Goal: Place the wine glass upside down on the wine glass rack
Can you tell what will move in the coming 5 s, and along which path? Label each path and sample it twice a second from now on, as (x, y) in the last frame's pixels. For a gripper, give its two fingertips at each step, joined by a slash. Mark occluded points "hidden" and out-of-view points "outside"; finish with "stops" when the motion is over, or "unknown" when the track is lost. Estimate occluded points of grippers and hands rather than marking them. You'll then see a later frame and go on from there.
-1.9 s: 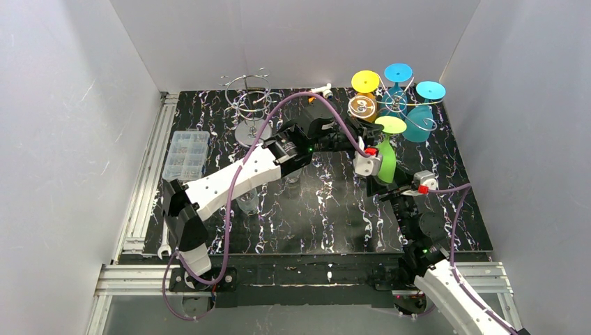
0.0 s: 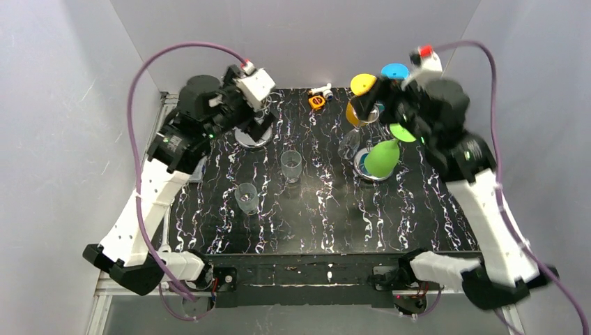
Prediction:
chrome rack with coloured glasses: (388, 129) (388, 129) (388, 129) (388, 129) (388, 129) (388, 129) (388, 129) (388, 127) (388, 123) (387, 117) (386, 108)
green wine glass: (389, 150) (389, 150) (389, 150) (389, 150) (389, 150) (389, 150) (389, 149) (387, 146) (387, 141) (392, 133) (393, 123)
orange wine glass: (361, 100) (361, 100) (361, 100) (361, 100) (361, 100) (361, 100) (361, 100) (361, 98) (363, 94) (361, 90) (357, 83)
blue wine glass: (392, 92) (392, 92) (392, 92) (392, 92) (392, 92) (392, 92) (392, 92) (392, 90) (393, 87) (389, 82) (386, 73)
teal wine glass: (421, 110) (421, 110) (421, 110) (421, 110) (421, 110) (421, 110) (421, 110) (422, 109) (422, 104) (419, 96) (416, 85)
clear champagne flute: (356, 131) (356, 131) (356, 131) (356, 131) (356, 131) (358, 131) (357, 131) (356, 129) (357, 124) (359, 120) (360, 112)
robot's left gripper: (243, 91)/(270, 114) (192, 99)/(223, 104) (197, 110)/(226, 114) (192, 108)/(223, 114) (196, 110)/(226, 116) (200, 108)/(230, 115) stops
robot's right gripper: (349, 98)/(378, 98) (264, 113)/(294, 104) (312, 178)/(338, 169) (355, 207)/(373, 209) (372, 207)/(374, 208) (371, 204)/(375, 206) (373, 191)/(379, 194) (372, 180)/(377, 183) (371, 174)/(375, 177) (378, 168)/(382, 172) (375, 158)/(379, 161)

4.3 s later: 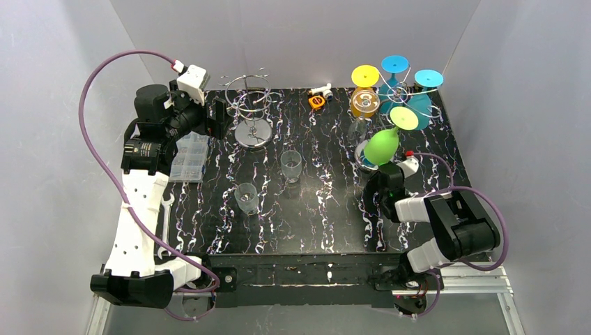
chrome rack with coloured glasses: (388, 120) (386, 112) (385, 103) stops
green wine glass: (389, 138) (395, 128) (390, 117) (386, 112) stops
orange wine glass: (364, 92) (358, 88) (357, 77) (359, 71) stops
blue wine glass: (392, 84) (387, 78) (384, 67) stops
teal wine glass: (421, 101) (416, 89) (415, 80) stops
clear champagne flute: (359, 120) (359, 118) (360, 104) (356, 99) stops
robot's left gripper: (202, 108)/(231, 116) (203, 108)/(232, 116) (205, 108)/(233, 116) (207, 110)/(235, 117) (205, 108)/(233, 111) (201, 109)/(228, 107) (209, 100)/(231, 97) (208, 111)/(224, 108) (203, 117)/(221, 115) (198, 122)/(218, 121) (192, 128)/(214, 129)
robot's right gripper: (374, 172)/(379, 176) (378, 165)/(382, 169) (373, 154)/(377, 158) (366, 145)/(378, 156) (337, 175)/(357, 185) (305, 166)/(332, 165) (273, 134)/(300, 125) (271, 99)/(293, 94) (269, 96)/(284, 94) (279, 97)/(280, 97) (294, 108)/(295, 108)

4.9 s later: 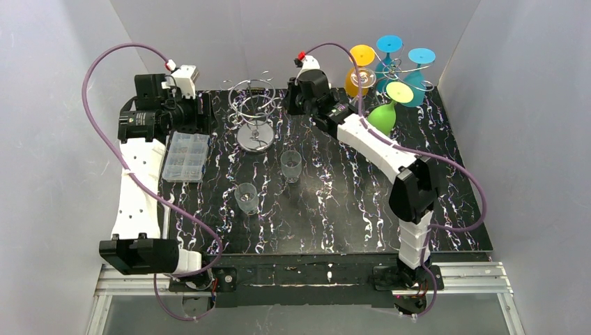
clear wine glass: (247, 199) (247, 199) (247, 199) (247, 199) (247, 199) (247, 199) (238, 189) (219, 158) (209, 134) (208, 128) (208, 128)
chrome ring-top glass rack: (254, 114) (274, 128) (290, 137) (303, 142) (307, 144) stops
robot's left gripper: (195, 125)/(216, 125) (192, 134)/(214, 135) (194, 140)/(216, 141) (202, 150)/(223, 152) (219, 181)/(237, 186) (226, 193)/(243, 201) (233, 194)/(241, 197) (232, 186)/(232, 186) (189, 146)/(189, 146) (188, 125)/(189, 125) (191, 128)/(192, 128)
robot's right gripper: (284, 101)/(285, 101) (310, 120)/(312, 120) (319, 125)/(320, 125) (332, 131)/(333, 131) (343, 141)/(345, 141) (339, 144)/(353, 142) (335, 145)/(355, 143) (329, 141)/(353, 138) (309, 124)/(328, 124) (243, 133)/(252, 136) (203, 141)/(209, 145)

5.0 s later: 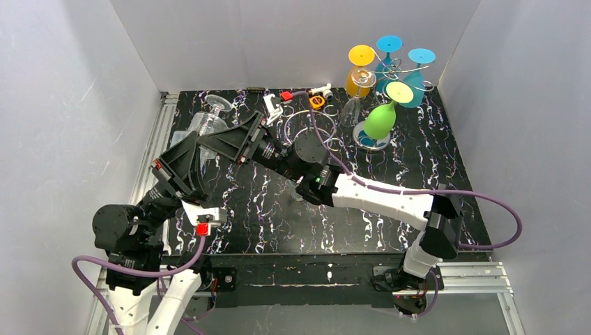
clear wine glass: (208, 128) (208, 124) (238, 120) (326, 147) (348, 175) (354, 220) (352, 231) (351, 231) (349, 231) (338, 221) (309, 181)
robot's left gripper: (193, 131)/(193, 131) (191, 132)/(191, 132) (186, 141)/(210, 161) (190, 151)/(215, 177) (195, 156)/(220, 182) (196, 156)/(221, 181) (199, 159)/(223, 184) (202, 163)/(226, 189) (201, 164)/(226, 190) (212, 170)/(234, 197) (229, 169)/(250, 186)
robot's right gripper: (200, 136)/(204, 141) (200, 132)/(202, 137) (236, 131)/(249, 127) (323, 172)/(344, 162) (346, 185)/(368, 174) (349, 176)/(358, 172) (343, 210)/(369, 202) (341, 224)/(367, 216) (338, 231)/(359, 225) (321, 211)/(341, 206) (280, 158)/(295, 151)

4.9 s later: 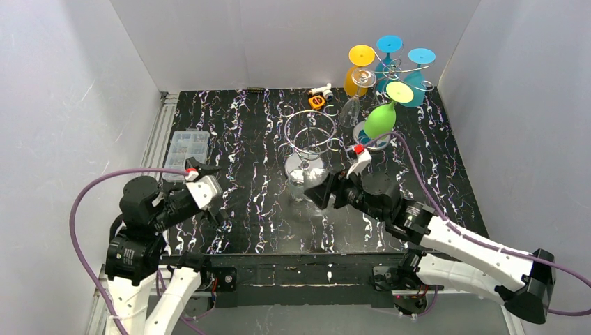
clear wine glass: (315, 189) (282, 147) (256, 128) (250, 128) (244, 129) (247, 135) (249, 147) (247, 169) (243, 188) (245, 197) (245, 203)
robot's left gripper: (219, 170)/(240, 198) (241, 164)/(257, 160) (241, 155)/(245, 135) (233, 150)/(234, 145) (227, 146)/(227, 146) (227, 150)/(228, 147) (222, 153)/(222, 152) (224, 175)/(224, 175) (217, 178)/(217, 178) (225, 185)/(225, 185) (228, 188)/(228, 188)
robot's right gripper: (306, 190)/(323, 185) (265, 132)/(280, 120) (241, 134)/(258, 117) (228, 135)/(246, 118) (233, 135)/(250, 123) (240, 138)/(255, 131) (238, 150)/(254, 143) (242, 181)/(257, 176) (235, 203)/(248, 198) (235, 209)/(251, 201) (231, 217)/(243, 208)

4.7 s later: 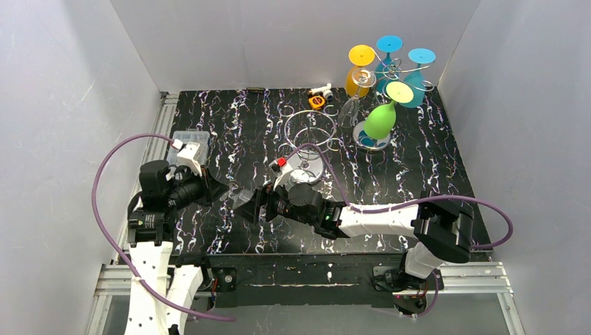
clear wine glass: (246, 200) (244, 206) (243, 211) (266, 205) (337, 182) (350, 171) (351, 160) (342, 157) (337, 154) stops
robot's left gripper: (226, 186)/(226, 186) (228, 187)/(228, 187) (231, 178)/(231, 178) (224, 172)/(235, 178) (224, 171)/(235, 177) (224, 170)/(235, 175) (223, 168)/(234, 174) (224, 169)/(234, 175) stops
robot's right gripper: (235, 210)/(251, 201) (230, 217)/(243, 208) (225, 229)/(236, 219) (266, 217)/(278, 202) (329, 190)/(349, 178) (342, 173)/(367, 164) (341, 164)/(364, 156) (333, 165)/(354, 155) (328, 163)/(349, 153) (322, 160)/(343, 150) (321, 159)/(344, 148)

